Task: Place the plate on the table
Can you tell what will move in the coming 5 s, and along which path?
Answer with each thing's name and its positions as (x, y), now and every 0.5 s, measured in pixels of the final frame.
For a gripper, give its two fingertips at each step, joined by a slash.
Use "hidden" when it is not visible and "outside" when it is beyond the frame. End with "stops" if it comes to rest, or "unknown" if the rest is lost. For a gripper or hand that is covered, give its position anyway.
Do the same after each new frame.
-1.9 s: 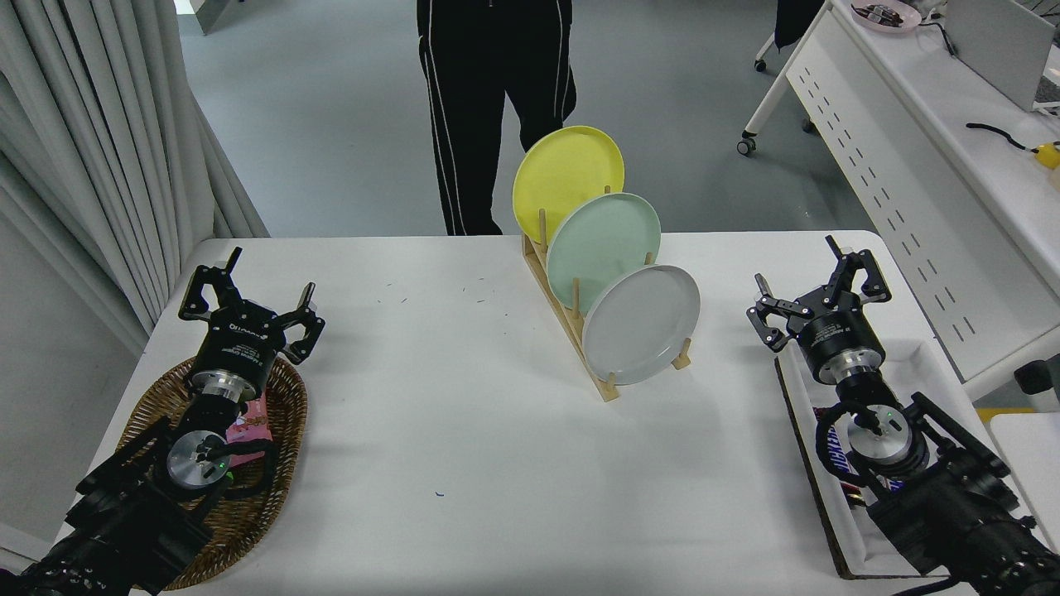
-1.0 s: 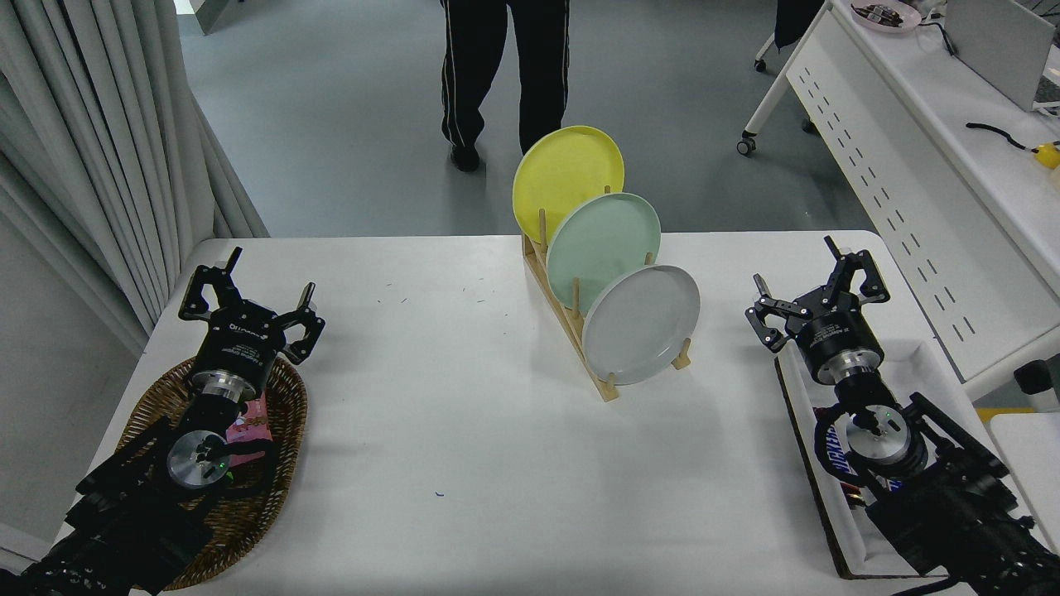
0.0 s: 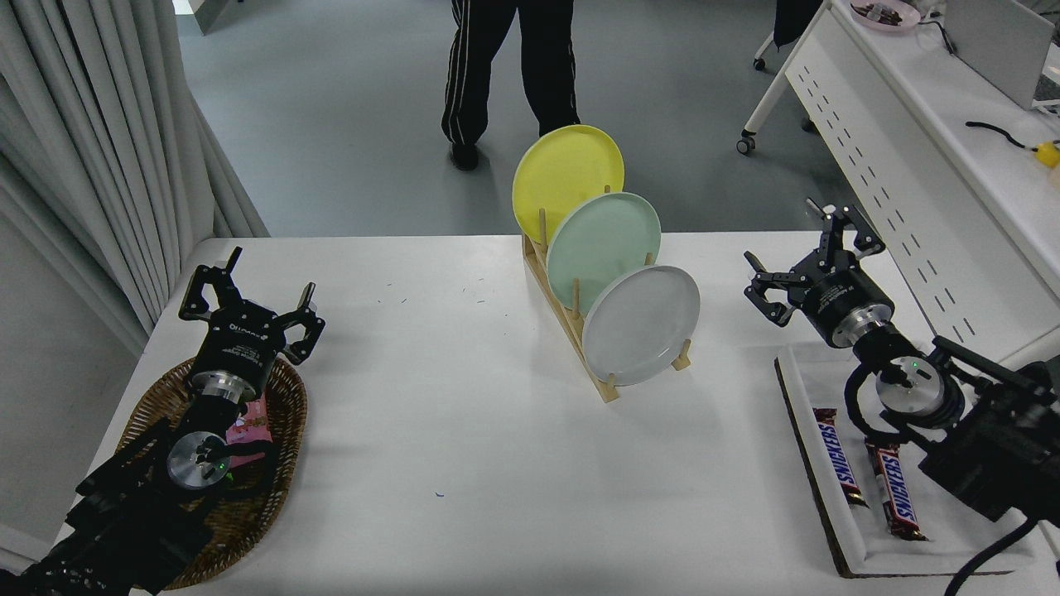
robot's right gripper: (815, 206)/(757, 253) (791, 187)/(747, 246) (760, 194)/(738, 261) (677, 223)/(679, 291) (639, 225)/(651, 290) (622, 237)/(627, 277) (621, 247)/(624, 275) (631, 252)/(634, 273) (633, 254)/(636, 271) (633, 256)/(634, 265) (634, 263)/(634, 263)

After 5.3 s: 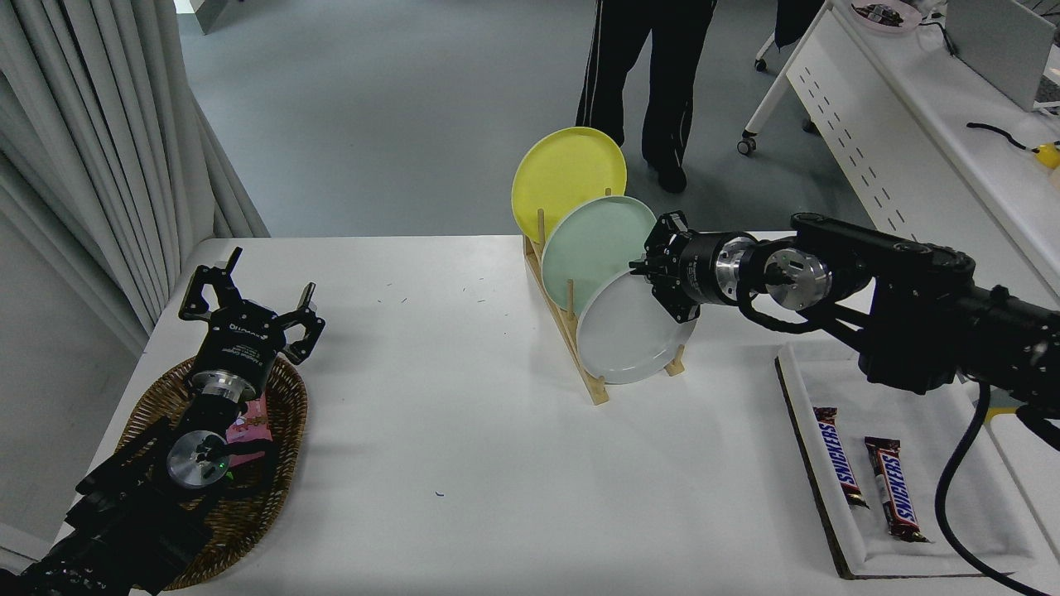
grey plate: (636, 324) (626, 280) (584, 238) (558, 231) (545, 367) (585, 487) (589, 512) (570, 505) (555, 499) stops
robot's right gripper: (640, 259)/(640, 259) (635, 205)/(635, 205) (609, 157)/(609, 157) (605, 122)/(605, 122) (583, 292)/(583, 292) (630, 430)/(630, 430) (638, 453)/(638, 453) (606, 440)/(606, 440) (595, 437)/(595, 437) stops

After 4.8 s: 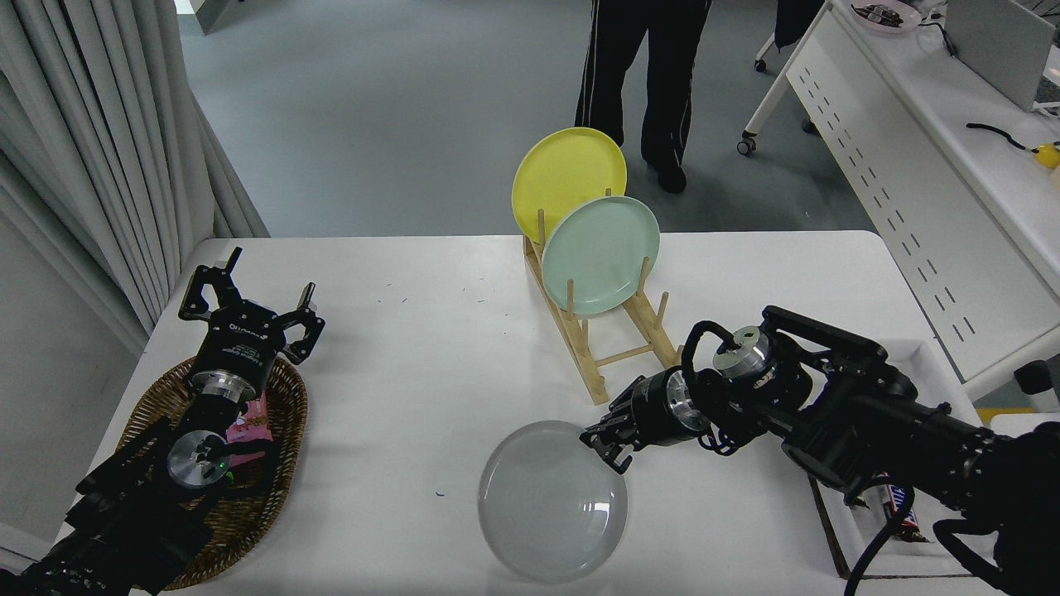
robot's right gripper: (593, 441)/(593, 441) (598, 434)/(594, 442) (615, 398)/(586, 449) (540, 345)/(517, 408) (504, 211)/(473, 291) (625, 127)/(584, 206) (663, 189)/(628, 261) (742, 192)/(687, 248) (798, 233)/(739, 278) (822, 266)/(762, 305) (818, 266)/(758, 303)

